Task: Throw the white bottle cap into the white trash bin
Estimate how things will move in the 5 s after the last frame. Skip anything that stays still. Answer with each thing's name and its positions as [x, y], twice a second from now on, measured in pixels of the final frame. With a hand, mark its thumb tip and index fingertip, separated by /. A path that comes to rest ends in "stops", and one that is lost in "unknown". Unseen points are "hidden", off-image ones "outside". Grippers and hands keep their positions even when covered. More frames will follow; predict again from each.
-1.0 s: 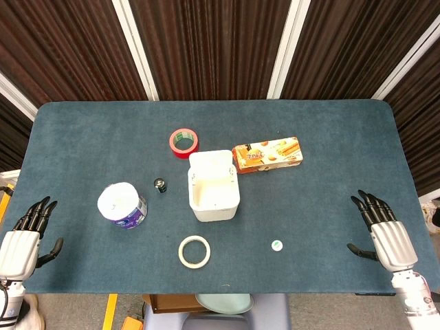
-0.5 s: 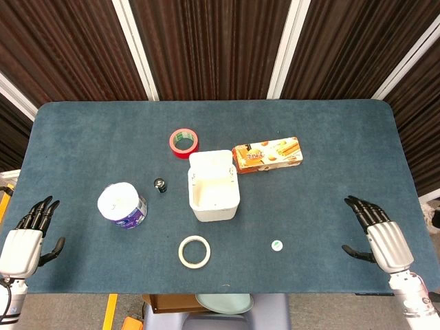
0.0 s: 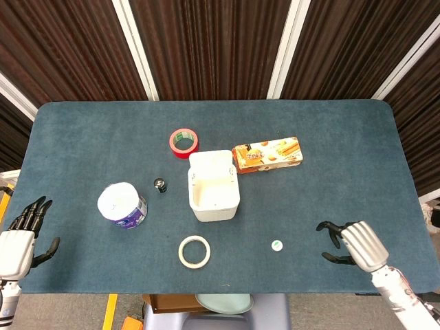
white bottle cap with green logo: [277, 245] [277, 245] [277, 245] [277, 246] [279, 245] [277, 230] [251, 203] [226, 184] [205, 192] hidden hidden
right robot hand: [322, 254]/[317, 230] [303, 258]/[289, 233] [289, 252]/[278, 234] [283, 254]/[273, 237] [282, 251]/[275, 239] [278, 237]/[274, 224] [253, 211]/[248, 197] [227, 192]/[223, 178] [230, 195]/[216, 160] [292, 211]/[289, 177] [339, 222]/[340, 184]

